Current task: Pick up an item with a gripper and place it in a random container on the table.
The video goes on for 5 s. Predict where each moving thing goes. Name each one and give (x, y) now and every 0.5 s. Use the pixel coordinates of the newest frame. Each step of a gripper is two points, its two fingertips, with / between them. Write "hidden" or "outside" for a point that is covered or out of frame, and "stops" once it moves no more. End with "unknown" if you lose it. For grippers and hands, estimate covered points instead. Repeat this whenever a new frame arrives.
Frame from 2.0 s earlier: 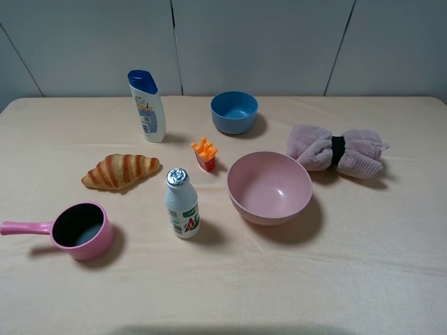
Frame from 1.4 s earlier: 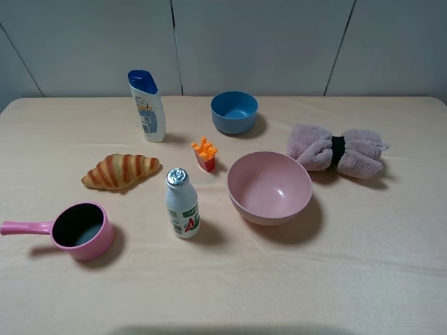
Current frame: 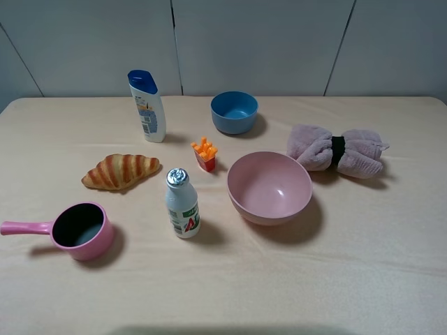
black robot gripper: outside outside (30, 127)/(32, 117) (64, 123)/(65, 112) (108, 129)/(108, 115) (151, 157)/(152, 136) (179, 188)/(179, 158) (190, 209)/(186, 174) (195, 221)/(185, 184) (195, 227)/(183, 190) (193, 229)/(182, 192)

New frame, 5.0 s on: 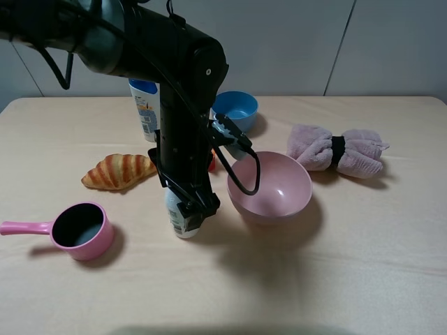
white drink bottle with foil cap: (182, 204) (182, 204) (182, 204) (179, 200) (187, 177) (185, 159) (150, 159) (104, 165) (64, 189) (43, 212) (44, 208)
black robot gripper: (193, 229)/(182, 192) (186, 220)/(183, 198) (186, 220)/(183, 198) (183, 215)/(180, 194) (193, 191)/(190, 173) (193, 171)/(190, 154) (158, 168)/(158, 152) (109, 173)/(114, 156) (69, 194)/(76, 176) (50, 216)/(57, 197) (52, 215)/(58, 195)

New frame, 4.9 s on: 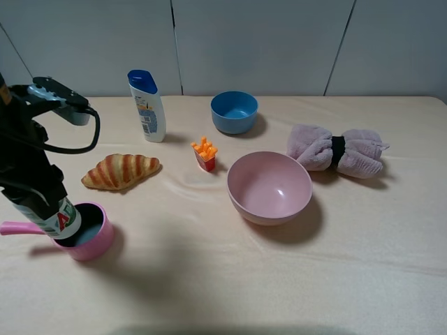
white drink bottle with foil cap: (42, 210) (54, 204) (65, 210) (70, 215) stops
black robot gripper: (50, 216)/(57, 197) (63, 212)/(68, 194) (74, 219)/(78, 201) (78, 229)/(82, 209) (82, 239)/(83, 206) (90, 234)/(87, 200) (86, 216)/(86, 182) (73, 182)/(63, 152) (40, 161)/(40, 143) outside outside

